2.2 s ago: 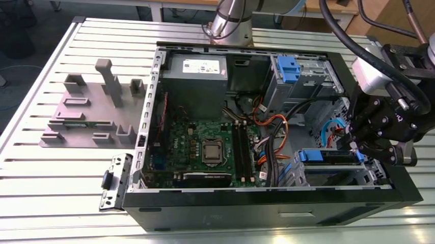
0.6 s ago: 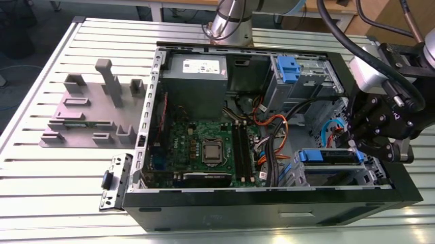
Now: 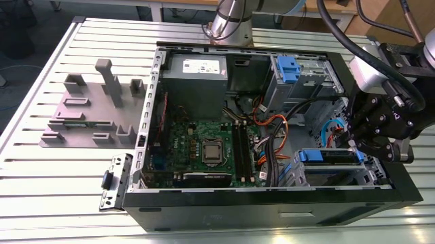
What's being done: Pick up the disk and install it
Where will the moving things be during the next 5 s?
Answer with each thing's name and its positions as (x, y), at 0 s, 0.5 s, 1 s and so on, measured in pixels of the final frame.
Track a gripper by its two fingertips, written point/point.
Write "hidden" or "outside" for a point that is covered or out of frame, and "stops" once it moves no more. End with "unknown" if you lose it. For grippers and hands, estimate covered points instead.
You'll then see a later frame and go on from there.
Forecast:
gripper: (341, 144)/(341, 144) (340, 141)/(342, 146) (339, 136)/(344, 152) (338, 133)/(345, 154) (339, 133)/(346, 154) (341, 133)/(348, 154) (343, 133)/(350, 154) (345, 133)/(352, 154) (346, 133)/(353, 154) stops

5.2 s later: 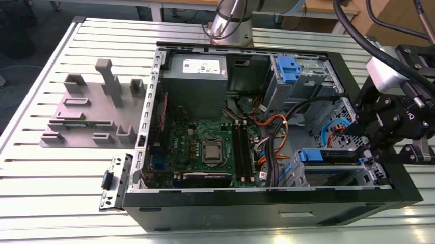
gripper: (348, 133)/(356, 154) (349, 133)/(356, 154) (350, 133)/(357, 154) (351, 133)/(358, 154) (351, 133)/(359, 154) (352, 133)/(360, 154) (354, 133)/(361, 154) (355, 133)/(362, 154) stops

